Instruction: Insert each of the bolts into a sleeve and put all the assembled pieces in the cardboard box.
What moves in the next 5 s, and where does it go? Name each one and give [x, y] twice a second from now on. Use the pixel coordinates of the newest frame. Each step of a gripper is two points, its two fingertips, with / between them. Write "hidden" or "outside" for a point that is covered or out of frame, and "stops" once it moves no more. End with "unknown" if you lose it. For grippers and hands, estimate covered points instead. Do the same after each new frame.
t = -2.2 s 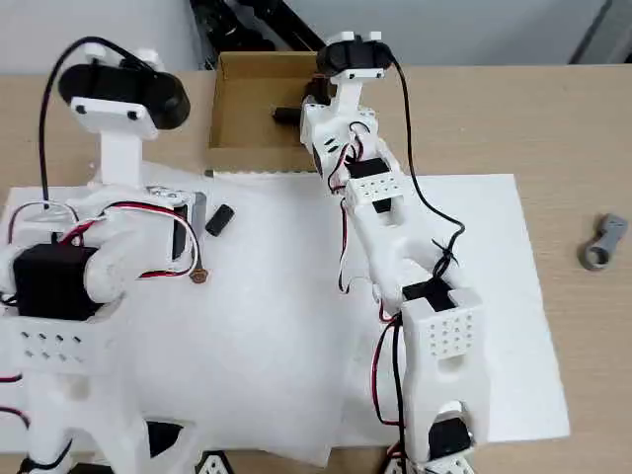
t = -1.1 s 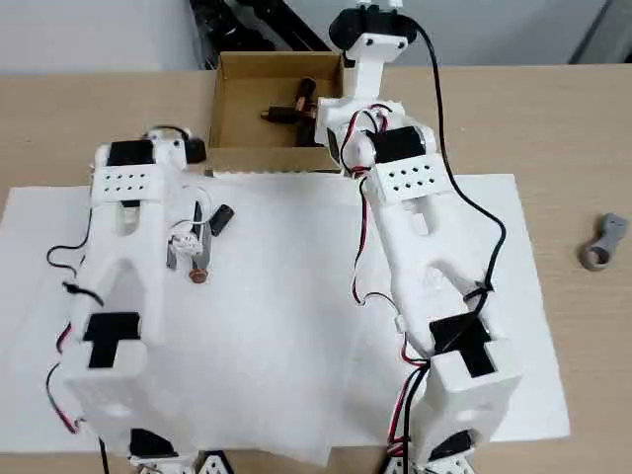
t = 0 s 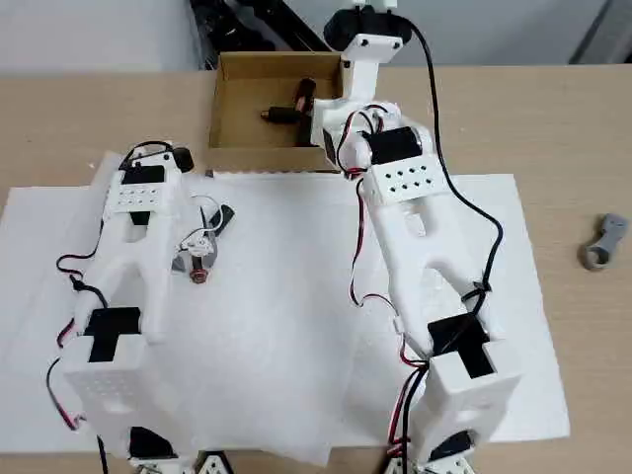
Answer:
copper bolt: [199, 261] [188, 258] [161, 239] [144, 268] [152, 326] [161, 348] [161, 347] hidden [134, 331] [136, 331] [133, 322]
thin white paper sheet: [199, 303] [189, 305] [187, 305] [186, 305] [186, 305] [186, 305] [186, 305] [188, 304] [187, 301] [187, 301] [182, 296]
left gripper: [180, 270]/[207, 266] [177, 267]/[195, 265] [142, 246]/[153, 251] [120, 271]/[127, 281] [125, 325]/[132, 338] [128, 344]/[151, 353] [121, 344]/[166, 346] [125, 364]/[161, 361] [120, 344]/[156, 345] [118, 336]/[160, 339] [120, 329]/[149, 333]
right gripper: [323, 132]/[343, 129] [324, 131]/[344, 128] [305, 143]/[325, 138] [297, 157]/[318, 152] [300, 166]/[321, 161] [301, 168]/[322, 163] stops

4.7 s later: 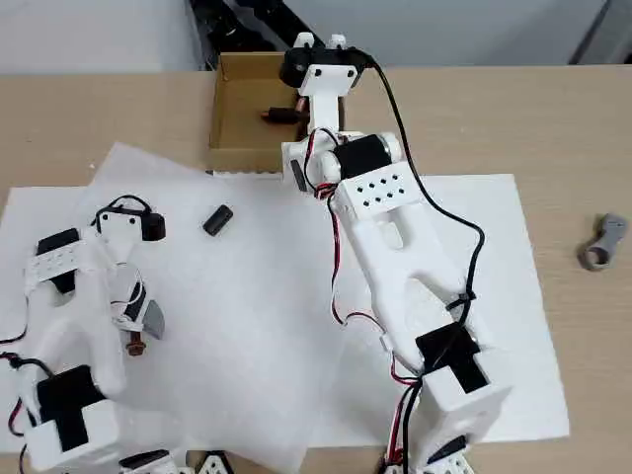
copper bolt: [136, 331] [129, 315] [121, 273] [121, 263] [115, 269] [108, 280] [107, 289] [113, 294] [114, 294] [106, 280] [92, 259]
black sleeve: [217, 219] [215, 219] [213, 215] [210, 214] [203, 213] [196, 213] [192, 212] [192, 212] [192, 212] [190, 212] [187, 210]
thin white paper sheet: [187, 301] [179, 291] [170, 286] [165, 280] [159, 275] [152, 271] [148, 269] [148, 268] [147, 267] [144, 264] [140, 261]
left gripper: [118, 336]/[161, 340] [120, 324]/[139, 328] [106, 283]/[120, 294] [103, 264]/[112, 278] [95, 257]/[104, 271] [85, 254]/[95, 266] [82, 269]/[95, 280] [88, 305]/[109, 317] [91, 315]/[123, 325] [85, 303]/[119, 311] [72, 277]/[103, 282]

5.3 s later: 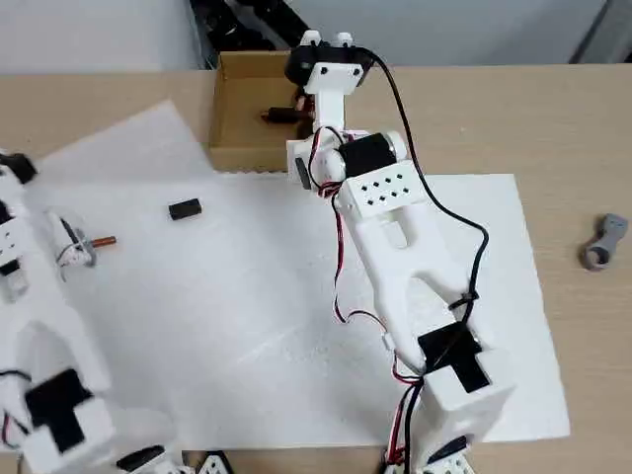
copper bolt: [84, 246] [83, 246] [83, 246] [83, 247] [83, 247] [78, 247] [53, 242] [29, 238] hidden hidden hidden
left gripper: [65, 262]/[93, 265] [54, 258]/[74, 268] [46, 255]/[59, 271] [53, 252]/[64, 268] [60, 249]/[69, 266] [60, 244]/[68, 260] [34, 237]/[44, 241] [8, 229]/[20, 223] [2, 250]/[12, 245] [1, 278]/[8, 278] [0, 301]/[5, 304]
right gripper: [304, 170]/[325, 165] [305, 174]/[325, 169] [305, 178]/[326, 173] [305, 178]/[326, 173] [305, 178]/[326, 173] [301, 178]/[321, 173] [279, 182]/[300, 174] [258, 185]/[278, 175] [232, 195]/[251, 183] [205, 206]/[224, 193] [182, 216]/[201, 203]

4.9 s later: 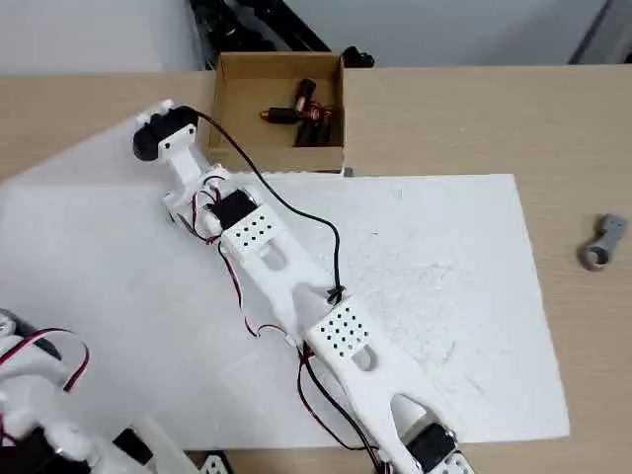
thin white paper sheet: [137, 259] [137, 259] [137, 259] [137, 259] [136, 260] [135, 262] [133, 264] [130, 260] [116, 245] stops
right gripper: [183, 215]/[201, 201] [177, 220]/[198, 208] [173, 220]/[196, 210] [166, 224]/[192, 214] [166, 225]/[191, 215] [168, 225]/[191, 215] [170, 225]/[191, 215] [179, 219]/[199, 210] [176, 217]/[198, 209] [171, 214]/[197, 205] [171, 216]/[199, 212]

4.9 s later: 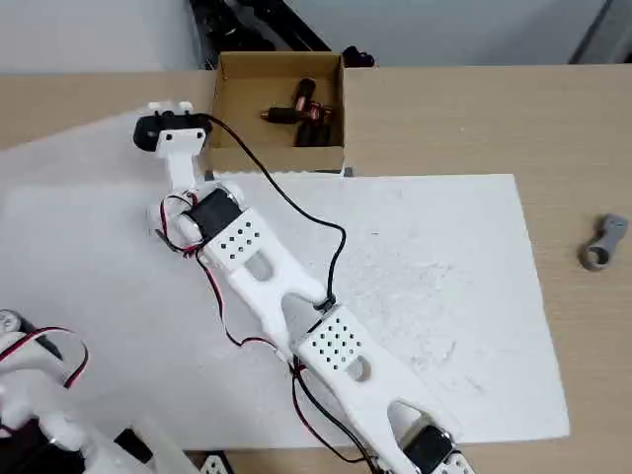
right gripper: [171, 216]/[199, 211] [172, 213]/[199, 214] [169, 210]/[198, 213] [173, 213]/[200, 217] [176, 211]/[202, 215] [179, 208]/[206, 210] [182, 206]/[209, 206] [183, 207]/[209, 209] [183, 209]/[207, 213] stops

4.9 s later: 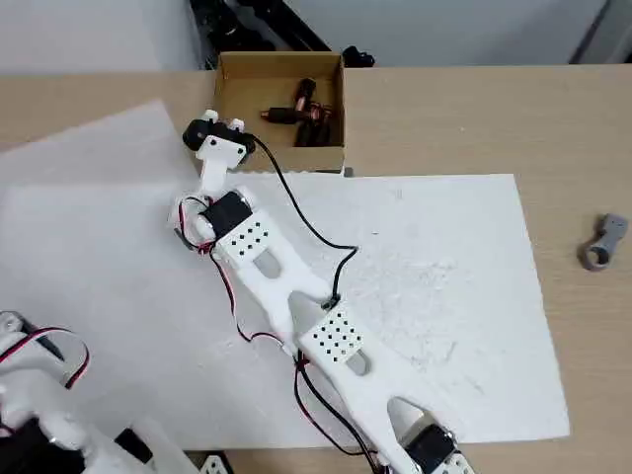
copper bolt: hidden hidden hidden hidden hidden [141, 134] [163, 137] [186, 140] [243, 150] [262, 132] [308, 146]
black sleeve: hidden hidden hidden hidden hidden [299, 89] [297, 137] [294, 186] [298, 211] [304, 220] [330, 209]
left gripper: [0, 301]/[5, 304] [0, 303]/[6, 306] [0, 301]/[5, 304] [44, 231]/[56, 229] [88, 161]/[107, 154] [123, 119]/[146, 110] [145, 119]/[166, 113] [166, 119]/[187, 116] [227, 132]/[247, 133] [241, 108]/[264, 109] [291, 115]/[313, 117]
right gripper: [188, 210]/[204, 215] [187, 205]/[203, 207] [186, 175]/[204, 167] [226, 141]/[250, 126] [265, 107]/[295, 85] [289, 105]/[320, 80] [288, 152]/[315, 130] [287, 198]/[309, 180] [291, 224]/[312, 206] [296, 233]/[318, 216] [321, 220]/[343, 207]

